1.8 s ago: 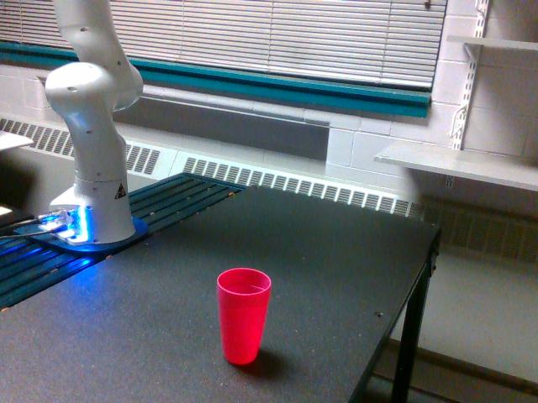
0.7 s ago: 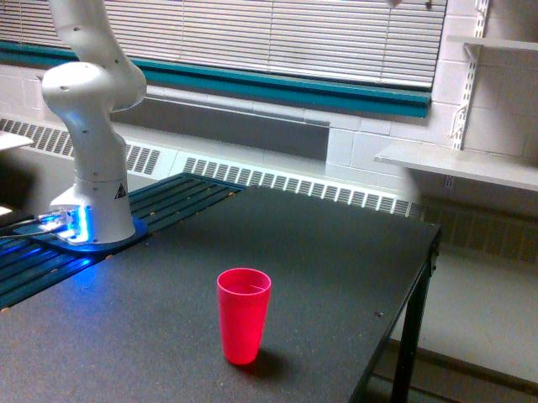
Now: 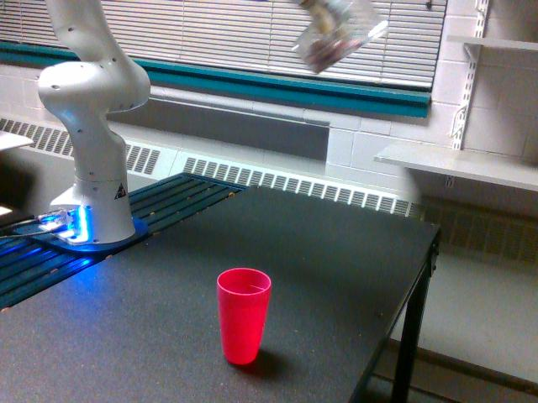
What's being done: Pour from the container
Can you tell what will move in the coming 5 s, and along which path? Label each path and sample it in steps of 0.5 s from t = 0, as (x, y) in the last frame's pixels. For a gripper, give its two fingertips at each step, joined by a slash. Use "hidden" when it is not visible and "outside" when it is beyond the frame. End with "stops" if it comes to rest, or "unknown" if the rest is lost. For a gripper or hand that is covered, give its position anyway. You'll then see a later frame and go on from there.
clear plastic cup: (340, 32) (290, 77) (239, 121) (211, 153) (249, 144) (211, 160) (233, 140) (208, 155) (221, 155) (209, 166) (172, 195)
red and white wrapped candies: (326, 52) (274, 95) (222, 138) (192, 170) (231, 161) (192, 174) (214, 154) (188, 169) (200, 168) (189, 178) (154, 207)
gripper: (333, 40)/(335, 41) (267, 81)/(270, 82) (192, 143)/(196, 143) (200, 161)/(204, 162) (253, 147)/(256, 148) (187, 177)/(191, 178) (228, 146)/(231, 147) (196, 163)/(200, 165) (201, 164)/(205, 165) (221, 158)/(224, 159) (158, 204)/(162, 205)

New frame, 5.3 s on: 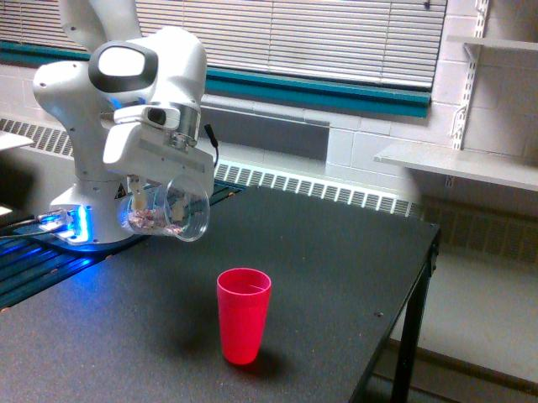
clear plastic cup: (165, 210) (175, 208) (185, 205) (191, 207) (190, 215) (189, 223) (189, 224) (191, 225) (199, 225) (207, 226) (209, 223)
red and white wrapped candies: (150, 221) (159, 218) (169, 216) (174, 217) (173, 223) (171, 229) (171, 229) (173, 228) (180, 228) (187, 227) (190, 224)
gripper: (158, 213)/(162, 214) (168, 209)/(172, 210) (181, 207)/(184, 209) (184, 208)/(187, 209) (180, 215)/(183, 217) (183, 223)/(186, 225) (182, 225)/(184, 226) (184, 224)/(187, 226) (192, 226)/(195, 228) (202, 225)/(204, 227) (206, 221)/(208, 223)

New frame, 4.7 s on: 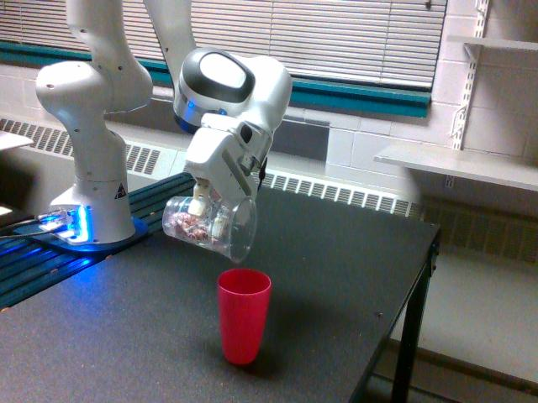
clear plastic cup: (210, 226) (209, 221) (208, 217) (202, 217) (198, 215) (198, 215) (197, 214) (187, 218) (181, 221) (184, 220) (187, 219)
red and white wrapped candies: (190, 227) (190, 223) (189, 219) (189, 221) (187, 219) (184, 217) (182, 217) (190, 230) (196, 241) hidden hidden
gripper: (204, 224)/(206, 226) (205, 219)/(207, 221) (202, 216)/(204, 218) (200, 217)/(201, 220) (194, 214)/(195, 217) (194, 214)/(195, 216) (193, 213)/(194, 216) (187, 216)/(187, 218) (177, 220)/(178, 222) (180, 218)/(181, 221) (183, 218)/(184, 221)

